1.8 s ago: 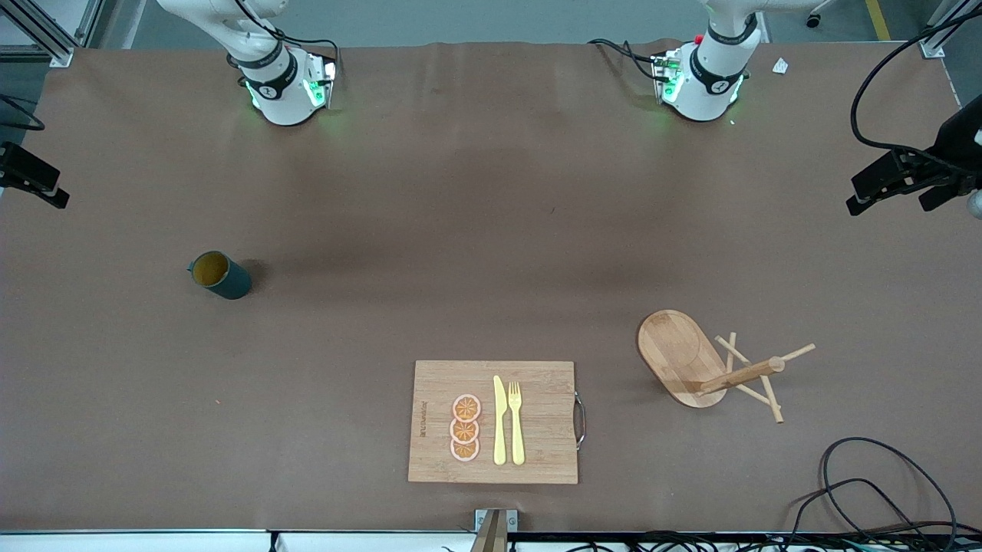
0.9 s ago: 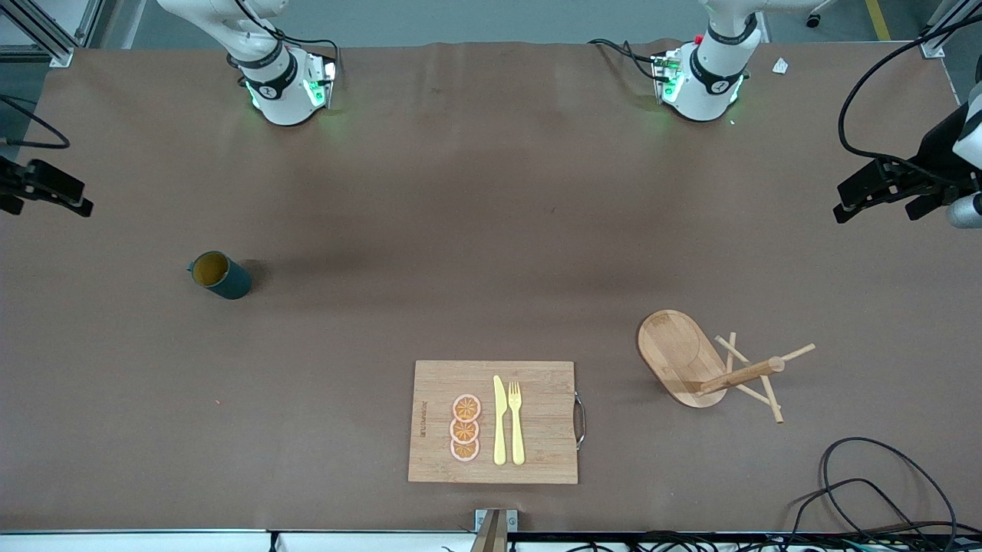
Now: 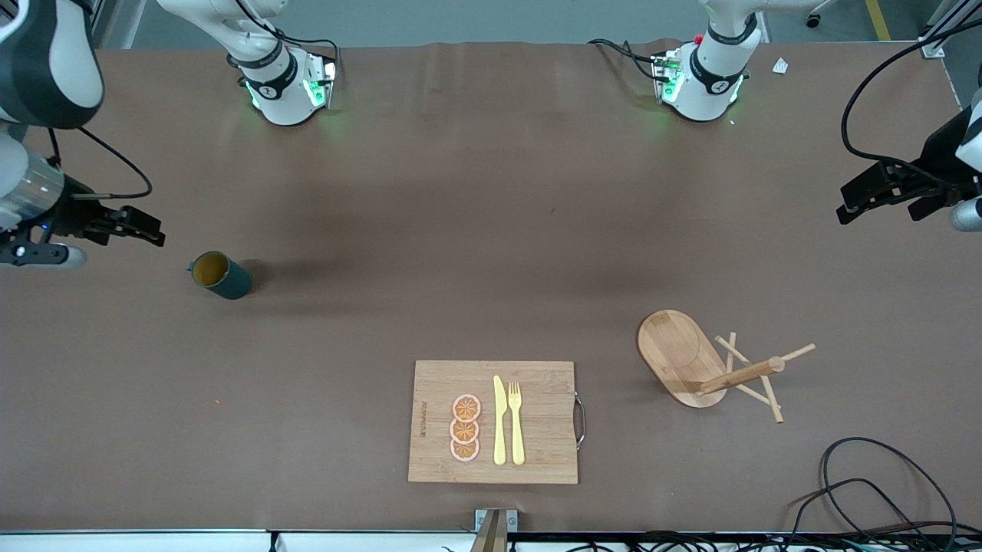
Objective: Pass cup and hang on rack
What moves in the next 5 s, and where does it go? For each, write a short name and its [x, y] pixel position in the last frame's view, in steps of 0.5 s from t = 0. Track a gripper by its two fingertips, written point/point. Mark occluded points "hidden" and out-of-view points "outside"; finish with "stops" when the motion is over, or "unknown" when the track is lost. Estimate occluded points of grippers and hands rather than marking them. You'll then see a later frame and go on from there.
robot's right gripper: [108, 240]/[159, 241] [158, 256]/[203, 257] [183, 258]/[224, 261] [196, 265]/[236, 269] [200, 272]/[239, 277] [202, 273]/[240, 279] [206, 271]/[243, 276] [219, 260]/[253, 267] [226, 256]/[257, 262] [231, 259]/[251, 262] [240, 261]/[242, 261]

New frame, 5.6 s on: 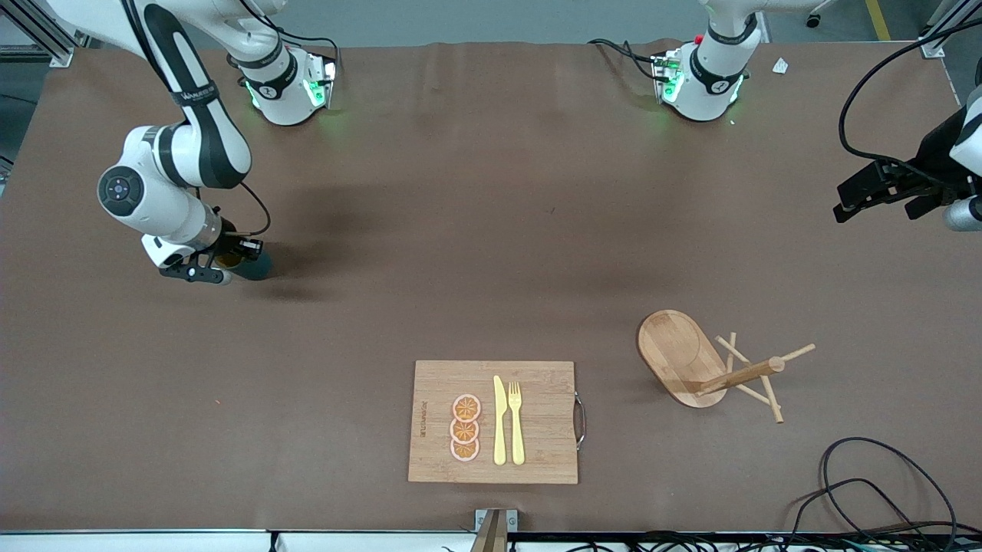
dark teal mug: [242, 259] [293, 249] [407, 227] [468, 235] [487, 232] [494, 237] stops
robot's right gripper: [251, 255]/[253, 255] [304, 246]/[306, 246] [434, 215]/[436, 215] [490, 225]/[492, 225] [504, 223]/[506, 223] [510, 228]/[512, 228] [516, 228]/[518, 227] [514, 230]/[516, 230] [513, 232]/[515, 232] [509, 232]/[519, 232] [504, 234]/[526, 234]

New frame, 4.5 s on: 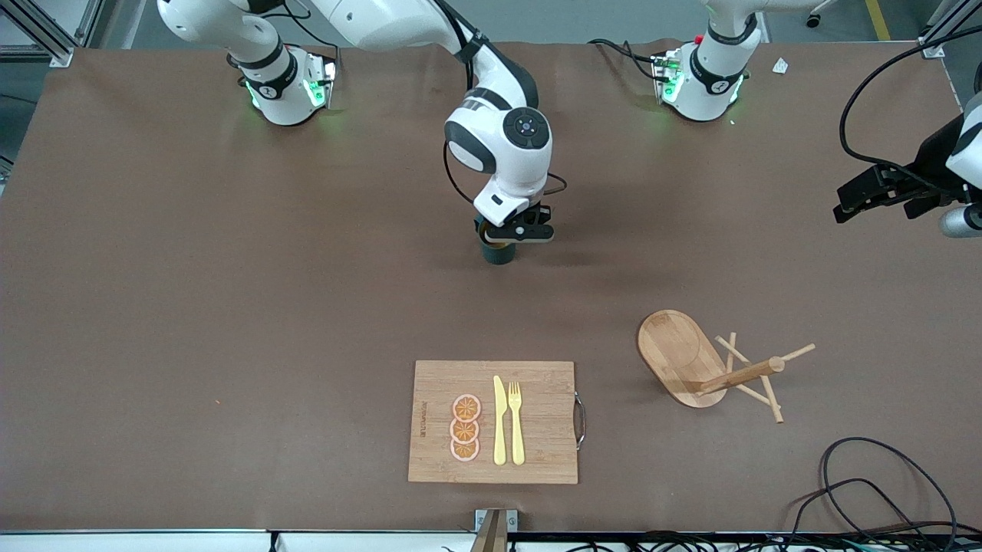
robot's left gripper: [840, 217]/[905, 213] [840, 217]/[905, 213] [831, 214]/[896, 211] [830, 214]/[895, 208] [756, 190]/[817, 173] [653, 155]/[709, 127] [547, 136]/[593, 102] [493, 180]/[528, 148] [478, 218]/[508, 190] [468, 233]/[497, 208] [473, 242]/[499, 218]
robot's right gripper: [508, 232]/[520, 232] [504, 234]/[527, 234] [485, 230]/[516, 232] [431, 217]/[475, 224] [338, 220]/[393, 229] [171, 250]/[231, 259] [83, 263]/[147, 269] [16, 252]/[84, 257] [1, 247]/[70, 251] outside/[49, 242] outside/[38, 238]

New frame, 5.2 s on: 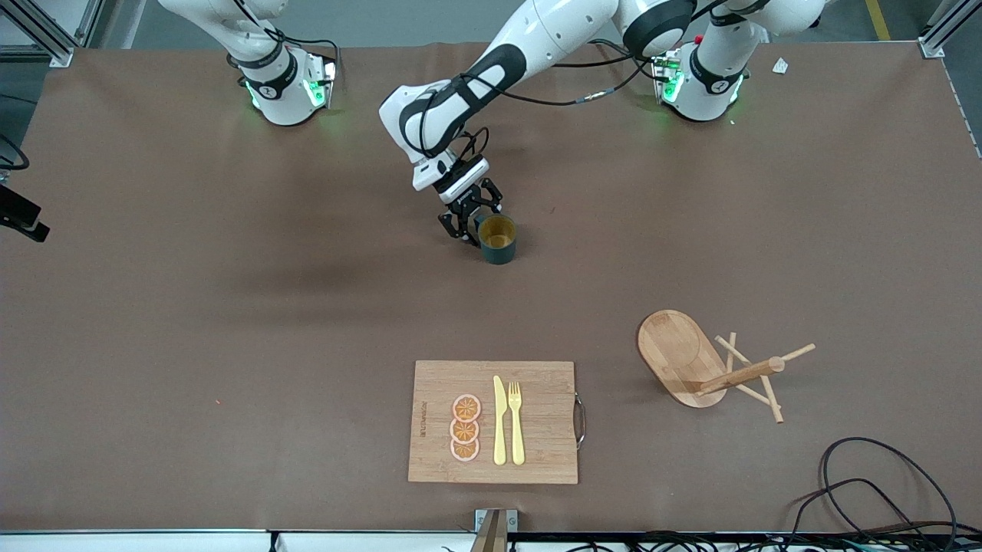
dark teal mug: [496, 239] [497, 243] [498, 250] [505, 267] [540, 290] [599, 306] [654, 315] [688, 324] [707, 332] [717, 338] [725, 344]
robot's left gripper: [476, 244]/[501, 222] [486, 243]/[495, 235] [483, 246]/[490, 241] [470, 253]/[477, 246] [503, 267]/[509, 258] [578, 285]/[583, 274] [647, 291]/[651, 282] [685, 296]/[688, 288] [712, 307]/[714, 301] [725, 312]/[726, 306] [732, 316]/[733, 309]
robot's right gripper: outside/[43, 236] outside/[59, 235] outside/[63, 229] stops

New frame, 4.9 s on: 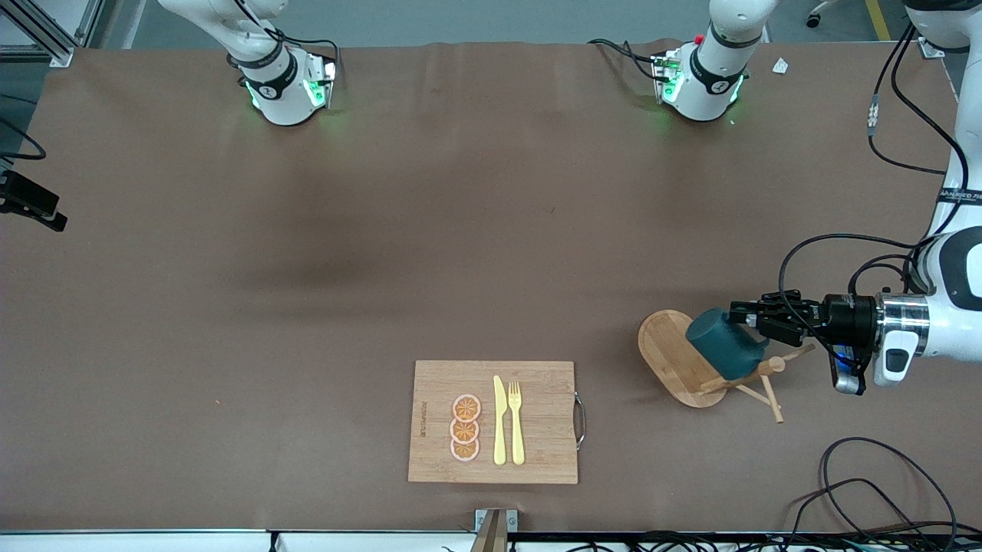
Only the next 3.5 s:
robot's left gripper: [732, 316]/[733, 309] [743, 326]/[744, 303] [800, 288]/[803, 258] [794, 237]/[837, 224] [830, 228]/[885, 233] [843, 214]/[911, 217] [876, 173]/[955, 174] [876, 139]/[956, 137]

